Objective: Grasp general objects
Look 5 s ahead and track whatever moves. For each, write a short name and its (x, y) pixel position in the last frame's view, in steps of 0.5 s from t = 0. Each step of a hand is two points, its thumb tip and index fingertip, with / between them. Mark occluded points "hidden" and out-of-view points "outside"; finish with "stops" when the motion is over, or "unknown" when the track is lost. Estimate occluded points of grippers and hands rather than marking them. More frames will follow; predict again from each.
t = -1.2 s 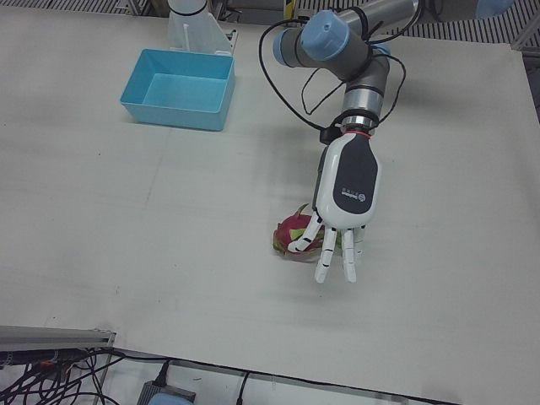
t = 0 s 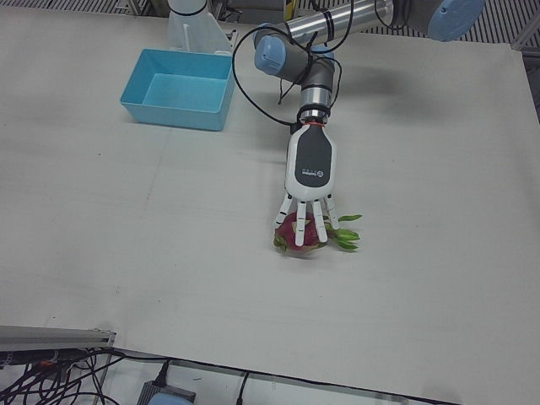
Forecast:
five-fingered robot hand: (321, 218)/(337, 228) (323, 220)/(339, 233) (324, 222)/(342, 238) (340, 225)/(358, 249) (374, 230)/(390, 267) (408, 235)/(422, 286) (382, 235)/(391, 284) (350, 235)/(354, 280) (322, 234)/(320, 276) (320, 233)/(318, 274) (318, 231)/(315, 271)

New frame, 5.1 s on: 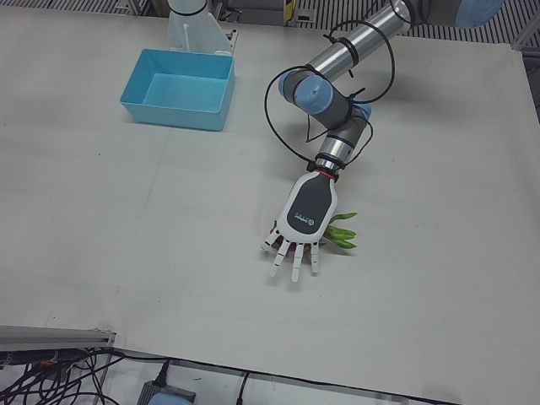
pink dragon fruit with green leaves: (306, 232) (305, 231) (301, 229) (291, 226) (245, 214) (218, 186) (205, 149) (190, 116) (175, 82) (174, 62) (180, 60)
five-fingered robot hand: (318, 230)/(315, 271) (316, 230)/(313, 262) (310, 230)/(305, 255) (299, 230)/(289, 249) (252, 219)/(235, 236) (225, 193)/(204, 207) (211, 157)/(188, 168) (196, 122)/(173, 134) (180, 88)/(158, 99) (177, 67)/(154, 80) (179, 61)/(154, 77)

